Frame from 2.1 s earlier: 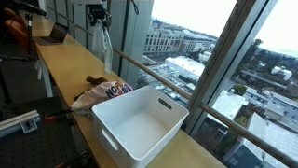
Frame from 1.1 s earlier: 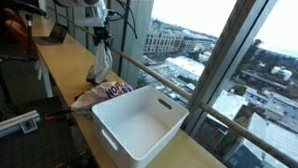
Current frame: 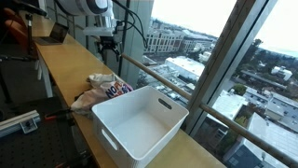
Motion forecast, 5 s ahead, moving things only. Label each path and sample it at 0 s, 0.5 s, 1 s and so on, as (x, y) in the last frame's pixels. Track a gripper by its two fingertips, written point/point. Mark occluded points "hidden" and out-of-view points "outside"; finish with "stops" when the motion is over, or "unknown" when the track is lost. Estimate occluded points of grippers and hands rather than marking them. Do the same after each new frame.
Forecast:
pale shirt with lettering: (100, 96) (100, 96) (100, 96) (100, 96) (100, 96) (100, 96) (100, 96) (100, 97) (99, 99) (97, 97) (93, 93)
gripper: (118, 61)/(105, 60) (118, 61)/(105, 60) (119, 61)/(105, 60) (114, 73)/(99, 75) (95, 83)/(81, 88) (95, 82)/(82, 89) (107, 78)/(94, 86) (112, 90)/(99, 94) (113, 98)/(101, 101) (111, 96)/(105, 97) (102, 90)/(102, 90)

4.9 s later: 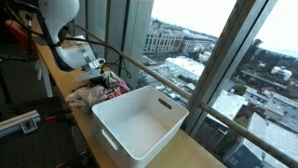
white cloth: (104, 78) (98, 71) (96, 59) (111, 58) (134, 57) (156, 49) (160, 54) (149, 83) (141, 105) (139, 110) (139, 110)
pale shirt with lettering: (95, 96) (90, 87) (90, 78) (102, 77) (123, 73) (144, 64) (146, 73) (136, 102) (134, 125) (135, 132) (135, 133)
gripper: (105, 93)/(104, 93) (98, 76)/(98, 76) (97, 62)/(97, 62) (113, 61)/(113, 61) (141, 64)/(141, 64) (160, 38)/(160, 38) (167, 33)/(167, 33) (150, 76)/(150, 76) (140, 77)/(132, 80) (114, 42)/(101, 52) (103, 58)/(91, 64)

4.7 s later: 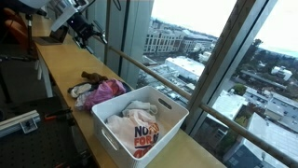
bright pink garment: (105, 94) (105, 94) (105, 94) (105, 95) (106, 95) (106, 94) (107, 93) (108, 91) (117, 73) (129, 52) (138, 38)
purple patterned garment: (95, 99) (95, 99) (95, 99) (96, 100) (96, 100) (97, 99) (98, 99) (100, 98) (115, 89) (130, 77) (139, 69)
dark blue trousers: (100, 90) (100, 90) (100, 90) (100, 90) (100, 90) (100, 90) (101, 90) (101, 90) (105, 91) (107, 92) (108, 92)
cream sock: (81, 90) (81, 90) (81, 90) (81, 90) (81, 91) (81, 90) (82, 90) (83, 90) (90, 91) (92, 94) (93, 96)
gripper: (106, 43)/(94, 53) (107, 67)/(94, 71) (114, 87)/(102, 88) (115, 94)/(103, 94) (115, 100)/(102, 100) (112, 102)/(103, 101) (110, 101)/(108, 101) (112, 94)/(112, 94) (122, 75)/(122, 75) (137, 57)/(137, 57) (148, 47)/(148, 47)

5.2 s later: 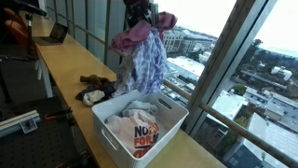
bright pink garment: (141, 32) (138, 7) hidden hidden hidden hidden hidden hidden hidden hidden (156, 22)
purple patterned garment: (143, 66) (146, 47) (150, 35) (149, 23) (148, 12) (152, 6) (158, 3) (164, 1) (166, 14) (167, 34) (153, 69)
gripper: (151, 38)/(151, 38) (157, 8)/(157, 8) outside outside outside outside outside outside outside outside (164, 35)/(164, 35)

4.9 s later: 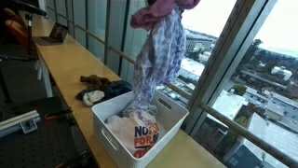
bright pink garment: (161, 9) (142, 56) (130, 79) (140, 123) (142, 127) stops
purple patterned garment: (158, 60) (140, 91) (134, 106) (129, 127) (128, 125) stops
gripper: (171, 18)/(171, 18) (150, 62)/(150, 62) (140, 82)/(140, 82) (147, 82)/(137, 82) (146, 72)/(129, 74) (129, 61)/(114, 63) (113, 64)/(99, 64) (110, 78)/(97, 77) (107, 92)/(95, 90) (105, 101)/(94, 97) (104, 102)/(97, 100)

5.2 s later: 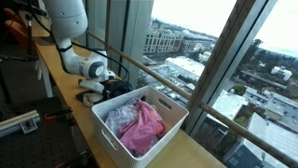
dark blue trousers: (109, 92) (111, 93) (112, 94) (113, 93) (115, 90) (121, 79) (132, 62) (139, 47) (140, 44) (140, 50) (141, 55)
brown plush toy: (94, 84) (94, 86) (95, 89) (95, 90) (94, 92) (95, 94) stops
gripper: (103, 102)/(99, 100) (105, 101)/(105, 101) (109, 94)/(109, 94) (113, 86)/(113, 86) (117, 81)/(117, 81) (128, 63)/(128, 63) (143, 38)/(143, 38) (158, 2)/(158, 2) outside outside (149, 16)/(149, 16)

